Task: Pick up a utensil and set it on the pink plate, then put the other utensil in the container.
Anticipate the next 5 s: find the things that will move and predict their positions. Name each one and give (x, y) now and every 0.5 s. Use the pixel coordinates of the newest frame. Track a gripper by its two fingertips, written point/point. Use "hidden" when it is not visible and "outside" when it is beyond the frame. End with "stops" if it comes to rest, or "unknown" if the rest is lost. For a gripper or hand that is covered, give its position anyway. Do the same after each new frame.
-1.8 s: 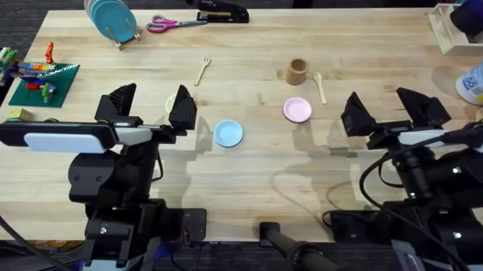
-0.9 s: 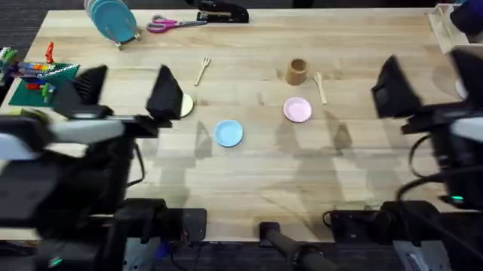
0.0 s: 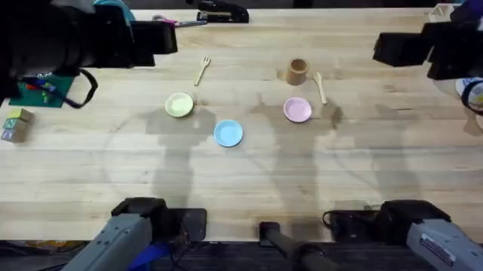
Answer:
small wooden fork: (202, 71) (202, 71) (202, 71) (202, 71) (202, 71) (203, 71) (203, 71) (203, 71) (202, 76) (211, 77) (220, 78)
left gripper: (155, 23)/(175, 34) (175, 38)/(187, 49) (189, 38)/(199, 48) (185, 49)/(210, 59) (181, 59)/(221, 71) (188, 62)/(217, 71) (195, 65)/(212, 70) (202, 69)/(208, 70) (203, 71)/(208, 73) (214, 71)/(219, 74) (225, 72)/(230, 76)
right gripper: (376, 45)/(400, 37) (367, 55)/(383, 46) stops

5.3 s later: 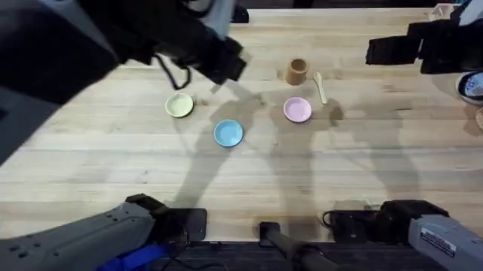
small wooden fork: (225, 78) (249, 87) (273, 95) (297, 104) (295, 106) (294, 110) (296, 110) stops
left gripper: (232, 72)/(237, 77) (256, 83)/(261, 87) (280, 93)/(285, 97) (304, 103)/(309, 108) (302, 105)/(306, 109) (299, 109)/(304, 114) (295, 101)/(311, 112) (292, 92)/(319, 111) (271, 56)/(300, 87) (236, 35)/(263, 71) (201, 37)/(226, 70)

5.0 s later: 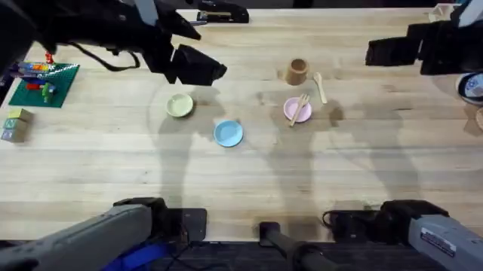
small wooden spoon: (320, 87) (320, 87) (320, 87) (320, 87) (320, 87) (320, 87) (320, 87) (324, 87) (326, 87) (328, 75) (342, 28)
right gripper: (367, 53)/(383, 44) (361, 59)/(381, 51) (355, 65)/(379, 59) (340, 69)/(371, 67) (318, 74)/(356, 75) (306, 84)/(341, 83) (306, 84)/(340, 83) (320, 82)/(327, 82) (322, 81)/(328, 81) (324, 69)/(329, 69) (332, 41)/(338, 42)

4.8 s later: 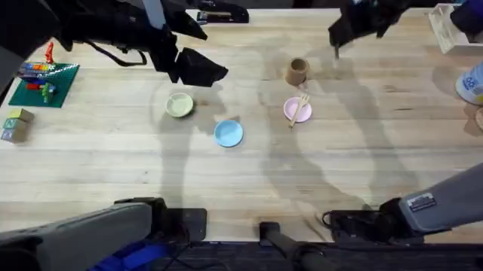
small wooden spoon: (337, 40) (349, 9) hidden hidden hidden (315, 10) (310, 23) (306, 36) (301, 49) (302, 56) (309, 62)
right gripper: (332, 41)/(338, 42) outside outside outside outside (314, 0)/(315, 3) (310, 15)/(311, 19) (306, 30)/(306, 34) (302, 45)/(301, 50) (300, 49)/(298, 59) (301, 38)/(296, 71)

